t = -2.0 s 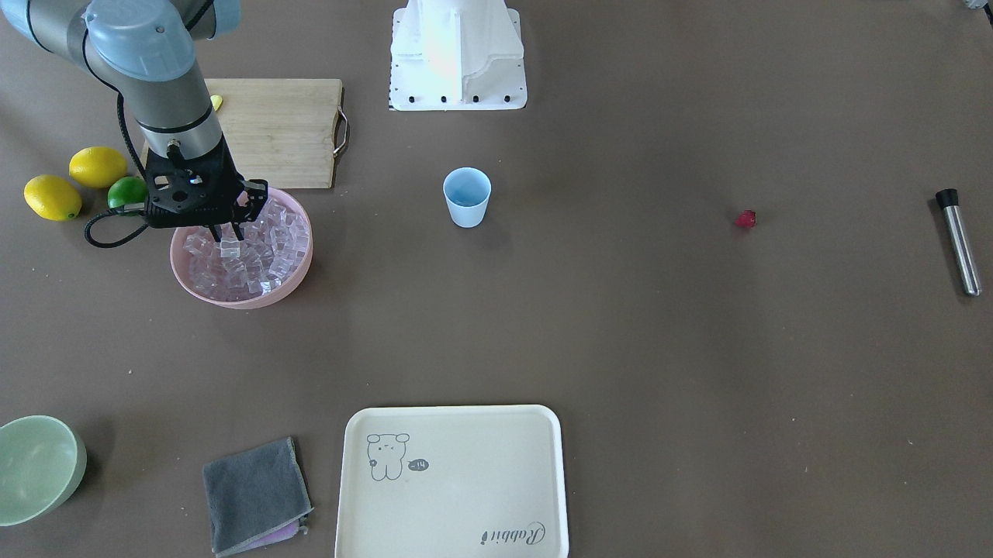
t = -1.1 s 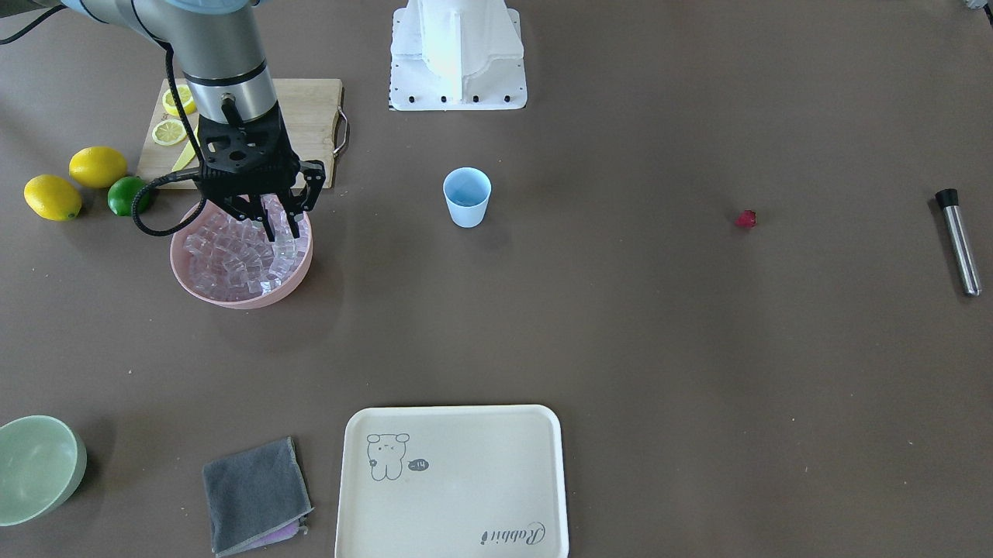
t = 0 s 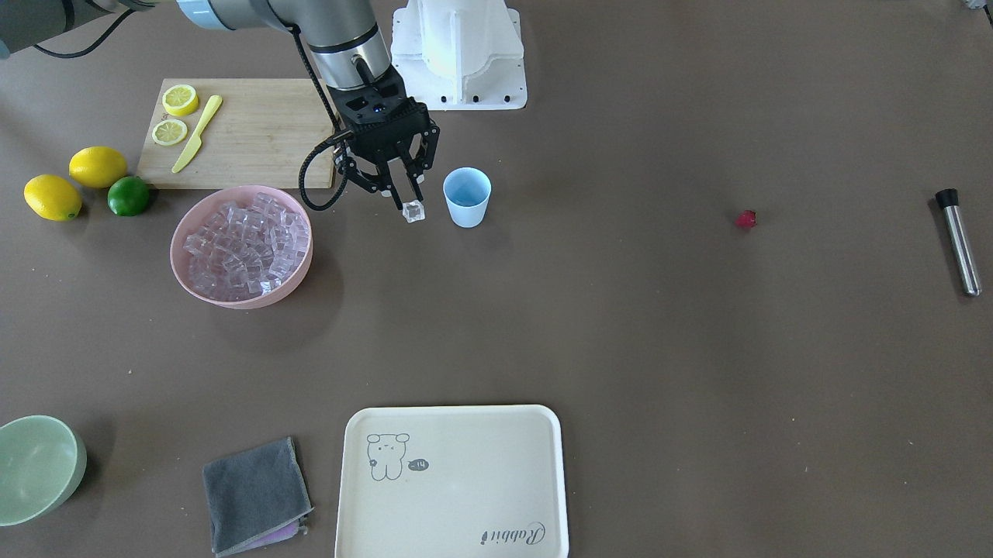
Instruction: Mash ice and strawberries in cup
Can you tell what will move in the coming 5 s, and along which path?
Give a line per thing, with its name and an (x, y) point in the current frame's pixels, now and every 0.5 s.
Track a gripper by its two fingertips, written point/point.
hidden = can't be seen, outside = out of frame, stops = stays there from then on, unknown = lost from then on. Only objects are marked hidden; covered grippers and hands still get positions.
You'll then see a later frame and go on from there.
clear ice cube: (413, 211) (440, 201) (457, 191) (466, 181) (466, 180) (469, 188) (473, 197) stops
robot's left gripper: outside outside outside outside outside outside outside outside/(985, 311) outside/(952, 293) (939, 316)/(876, 284) (866, 311)/(808, 282)
robot's right gripper: (418, 200)/(401, 207) (448, 194)/(433, 202) (465, 180)/(451, 188) (471, 169)/(458, 178) (472, 170)/(459, 178) (472, 173)/(457, 182) (487, 157)/(444, 185) (450, 188)/(394, 219) (321, 242)/(250, 274) (126, 275)/(42, 298) outside

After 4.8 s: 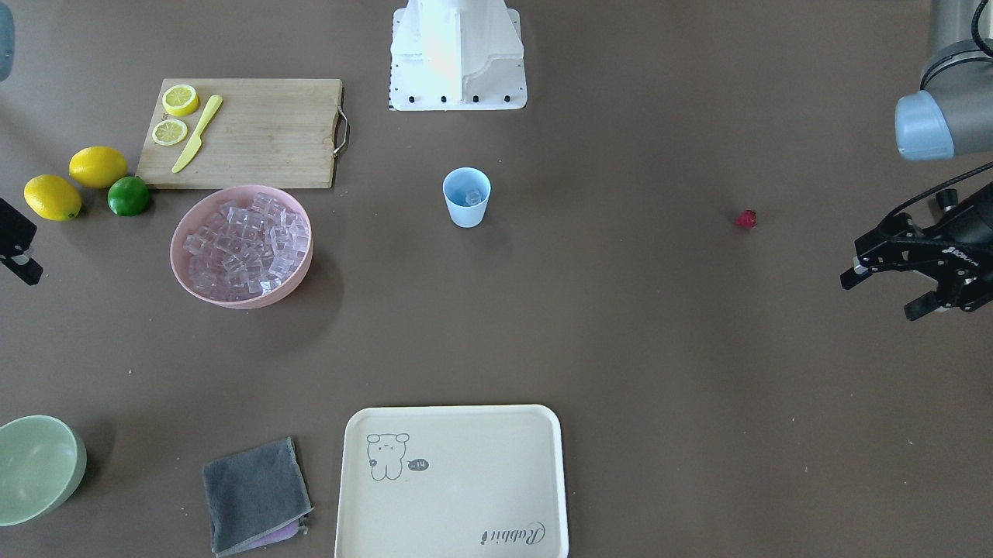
robot's left gripper: (900, 314)/(840, 284) (833, 302)/(778, 274) (772, 274)/(725, 242) (755, 266)/(716, 228) (776, 259)/(745, 218) (792, 250)/(763, 209) (777, 246)/(751, 204) (763, 239)/(742, 201) (758, 231)/(745, 208) (754, 227)/(746, 213) (758, 233)/(749, 218)
robot's right gripper: (34, 278)/outside outside outside outside outside outside outside outside outside outside outside

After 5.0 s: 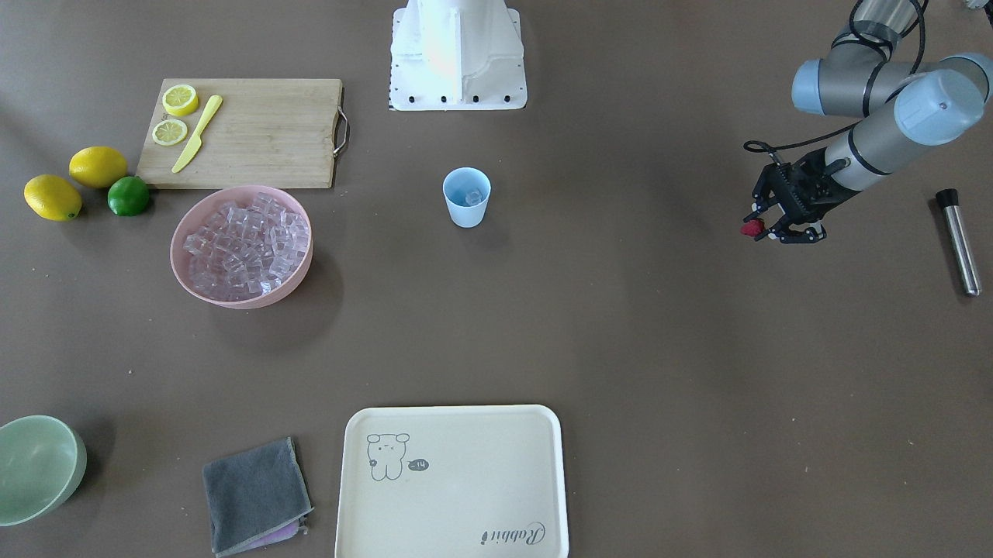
red strawberry: (752, 228) (732, 229) (662, 211) (590, 192) (530, 178) (470, 163) (470, 183) (468, 193) (466, 200) stops
robot's left gripper: (758, 234)/(749, 219) (736, 240)/(726, 223) (674, 224)/(663, 205) (590, 202)/(579, 183) (516, 185)/(506, 167) (477, 171)/(468, 154) (478, 188)/(468, 173) (477, 195)/(467, 179) (476, 193)/(459, 167) (493, 203)/(464, 159) (605, 242)/(566, 193)

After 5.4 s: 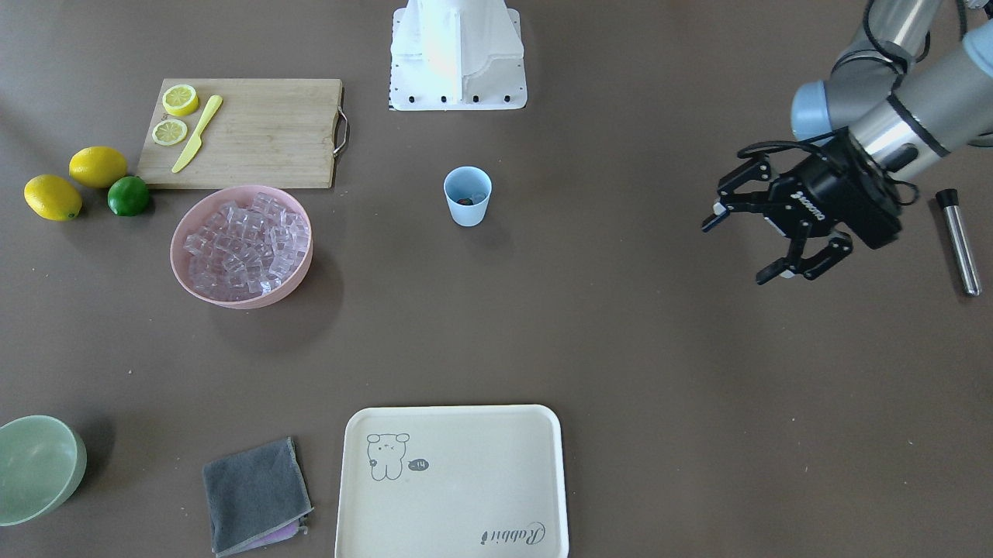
robot's left gripper: (753, 279)/(705, 231) (925, 310)/(870, 269) outside/(967, 287) outside outside outside outside/(967, 270) outside/(959, 267) outside/(960, 266) stops

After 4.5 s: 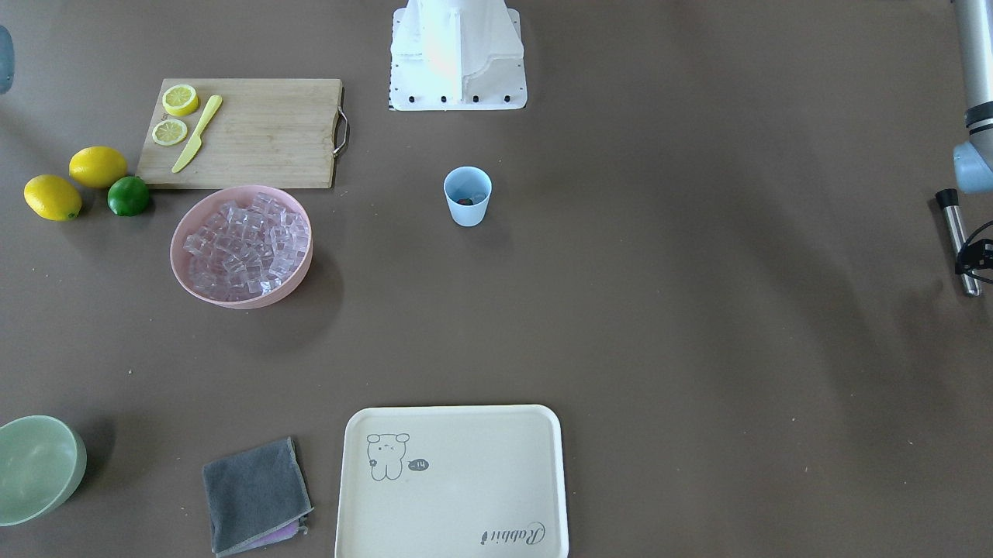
steel muddler with black tip: (959, 242) (960, 243) (961, 244) (973, 260) (984, 276) (967, 280) (925, 274) (882, 268) (764, 250) (626, 228) (587, 232)
robot's left gripper: outside/(962, 268) outside/(956, 268) (980, 276)/(960, 271) (981, 287)/(965, 283) outside/(990, 308) outside/(977, 311) (966, 329)/(947, 312) (910, 306)/(892, 286) (746, 268)/(734, 246) (616, 232)/(608, 210) (560, 220)/(550, 198)

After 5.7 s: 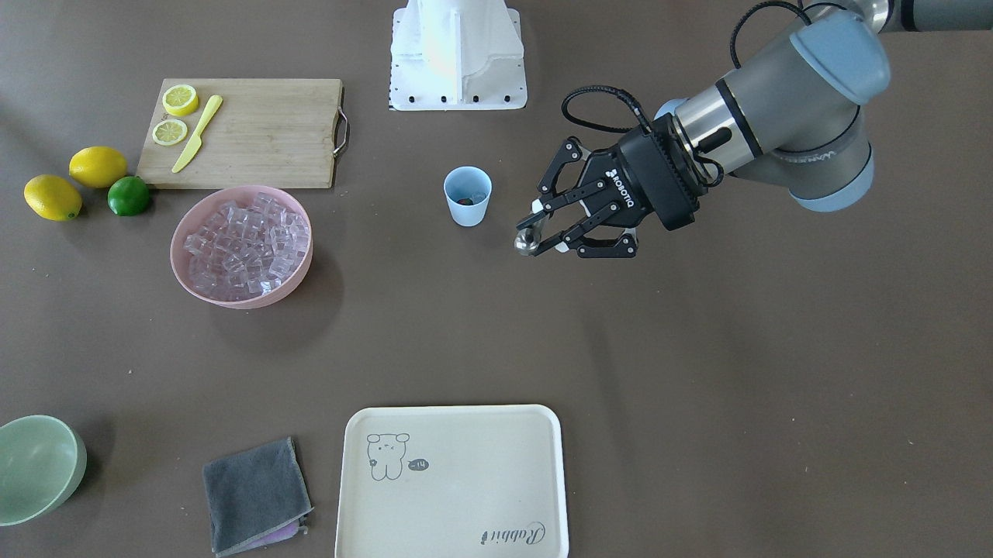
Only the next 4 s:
steel muddler with black tip: (529, 237) (515, 215) (501, 193) (487, 171) (469, 153) (461, 149) (463, 157) (464, 165) (462, 169)
robot's left gripper: (528, 246)/(516, 226) (510, 205)/(502, 183) (490, 174)/(485, 151) (481, 167)/(478, 146) (463, 144)/(461, 124) (450, 141)/(448, 121) (450, 152)/(448, 132) (459, 162)/(457, 142) (456, 164)/(453, 144)

